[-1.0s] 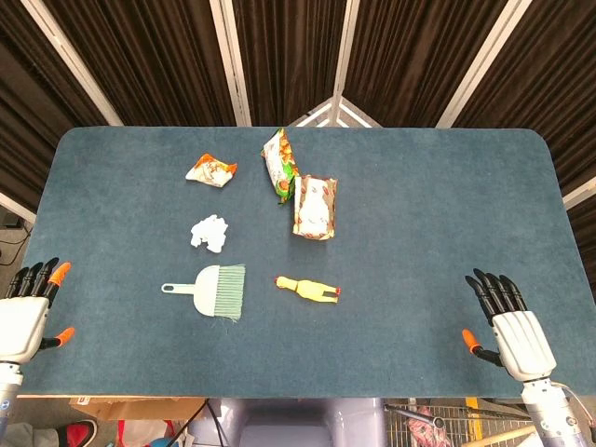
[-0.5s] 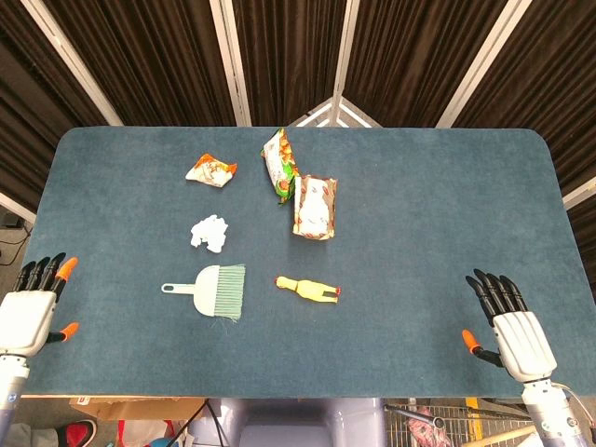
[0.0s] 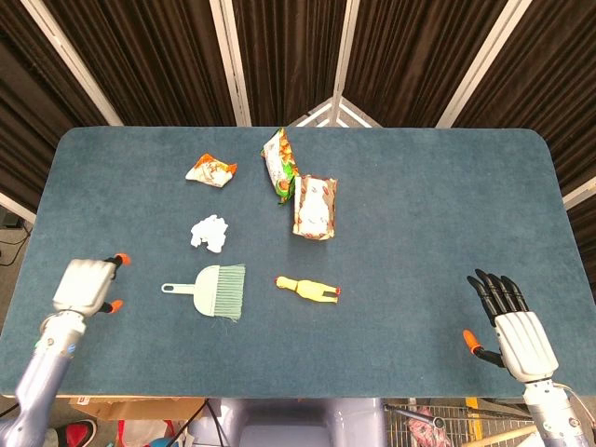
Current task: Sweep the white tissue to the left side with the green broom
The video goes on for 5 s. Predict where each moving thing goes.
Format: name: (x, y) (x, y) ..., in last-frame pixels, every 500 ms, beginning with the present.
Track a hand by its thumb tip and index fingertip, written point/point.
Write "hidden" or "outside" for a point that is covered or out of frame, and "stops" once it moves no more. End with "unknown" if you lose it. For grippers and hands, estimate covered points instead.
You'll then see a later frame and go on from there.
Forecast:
green hand broom: (213, 291) (213, 291) (213, 291) (213, 291) (213, 291) (214, 287) (215, 278) (217, 264) (223, 244) (235, 228) (206, 223)
crumpled white tissue: (210, 233) (210, 233) (210, 233) (210, 233) (210, 233) (210, 233) (210, 233) (210, 233) (210, 233) (210, 233) (193, 230)
left robot hand: (120, 303)/(128, 260) (154, 297)/(165, 268) (172, 296)/(181, 271) (180, 297)/(189, 275) (182, 297)/(190, 276) (182, 295)/(190, 276) (184, 290)/(190, 274) (187, 273)/(193, 258) (198, 247)/(203, 234) (215, 233)/(220, 217) (187, 225)/(193, 210)

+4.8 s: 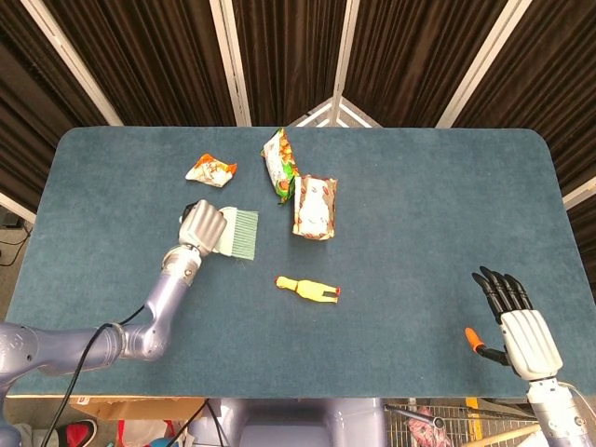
green hand broom: (230, 232) (169, 210) (158, 205) (178, 222) (130, 213) (120, 207) (126, 228) (112, 225) (162, 247) (181, 283) (183, 283)
crumpled white tissue: (201, 232) (182, 227) (170, 223) (158, 222) (138, 222) (136, 224) (125, 225) (107, 227) stops
left robot hand: (212, 235)/(218, 219) (148, 210)/(154, 196) (137, 203)/(143, 189) (159, 219)/(164, 205) (107, 212)/(113, 198) (95, 207)/(101, 193) (104, 226)/(110, 213) (82, 228)/(87, 212) (137, 258)/(142, 239) (156, 304)/(161, 271) (122, 318)/(130, 255)

